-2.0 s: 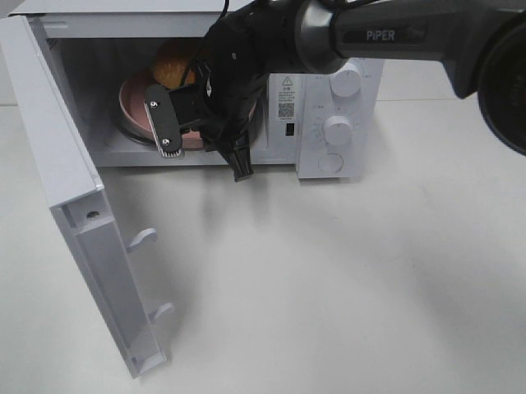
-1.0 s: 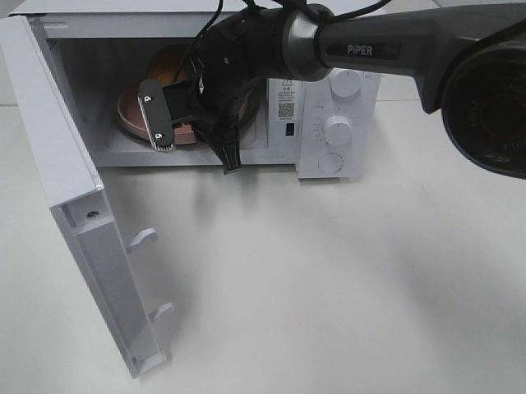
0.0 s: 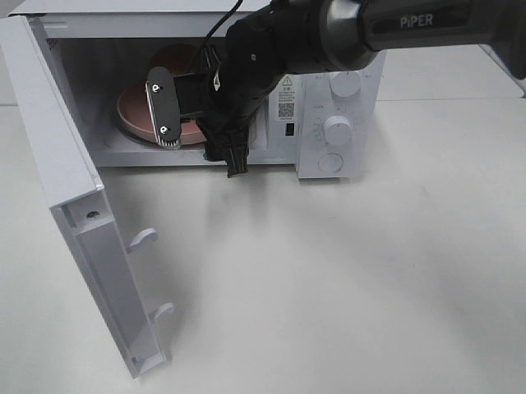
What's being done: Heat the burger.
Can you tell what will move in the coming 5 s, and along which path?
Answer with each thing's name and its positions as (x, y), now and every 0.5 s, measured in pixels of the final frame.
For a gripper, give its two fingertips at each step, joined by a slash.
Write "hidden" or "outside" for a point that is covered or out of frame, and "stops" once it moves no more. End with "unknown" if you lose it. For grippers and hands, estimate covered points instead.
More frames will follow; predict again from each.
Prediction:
right gripper: (202, 107)/(209, 153) (222, 105)/(231, 167) (245, 111)/(251, 181) (289, 146)/(289, 231) (380, 168)/(341, 240) (449, 230)/(411, 288) outside outside outside outside outside

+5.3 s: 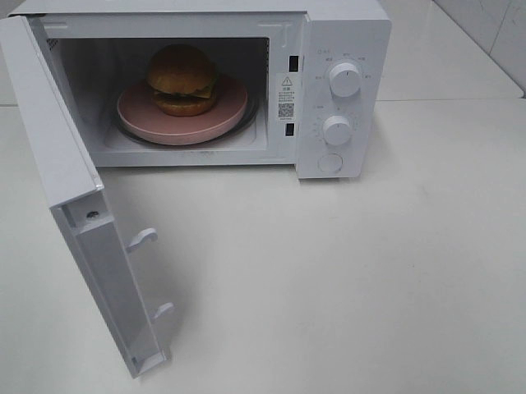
white microwave door: (81, 187) (81, 187) (81, 187) (81, 187) (81, 187) (81, 187) (81, 187) (98, 178) (119, 167) (151, 141) (160, 122)
left gripper: outside outside outside outside outside outside outside outside outside (92, 115)/(97, 121) (150, 100)/(155, 105)

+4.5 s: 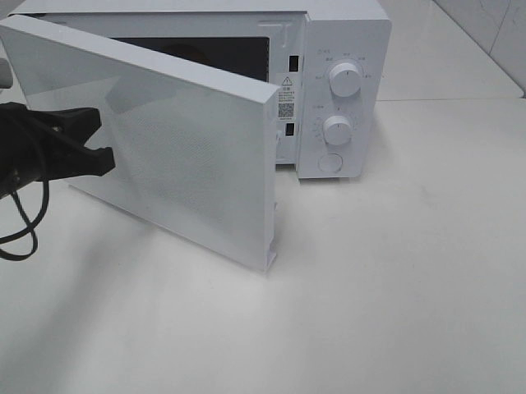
white microwave door: (155, 138) (160, 121) (166, 105) (168, 100) stops
left gripper: (95, 113)/(100, 119) (154, 99)/(159, 104) (213, 86)/(218, 90) (252, 80)/(257, 84) (248, 86)/(254, 90) (188, 115)/(215, 120) (109, 151)/(166, 159) (29, 188)/(117, 198) outside outside outside

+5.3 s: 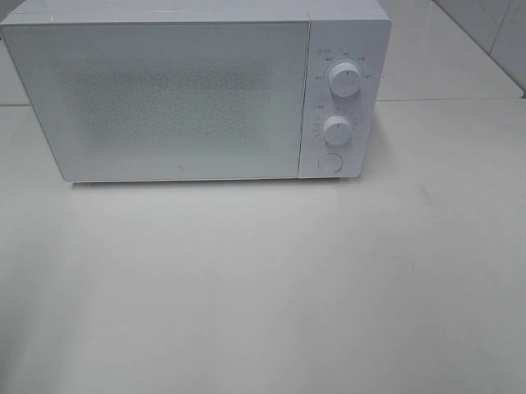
right gripper: outside outside outside outside outside outside outside outside (459, 98)/(517, 103) (389, 142)/(462, 145) (347, 147)/(422, 147)

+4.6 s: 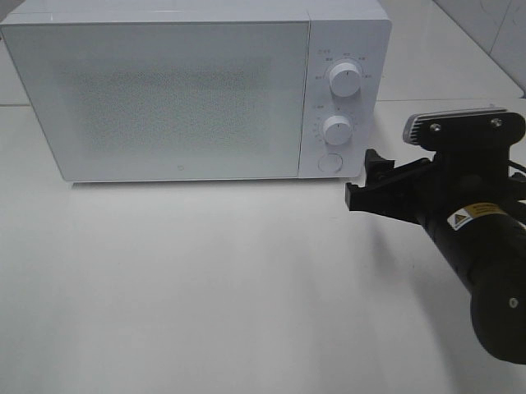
right gripper: (370, 154)/(448, 156) (339, 145)/(413, 144) (325, 129)/(394, 128) (307, 130)/(372, 129) (305, 128)/(369, 126) (304, 131)/(368, 129) (306, 127)/(365, 127) (313, 125)/(359, 129) (321, 124)/(353, 130) (326, 121)/(346, 134) (331, 118)/(339, 139)

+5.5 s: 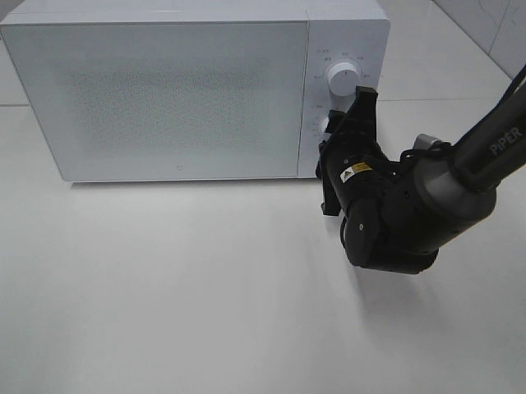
right gripper: (335, 115)/(331, 144) (337, 114)/(329, 144) (330, 112)/(325, 150) (313, 103)/(304, 171) (297, 117)/(314, 192) (282, 159)/(320, 207) (329, 208)/(359, 215) (408, 250)/(461, 257) (452, 250)/(518, 263) outside outside

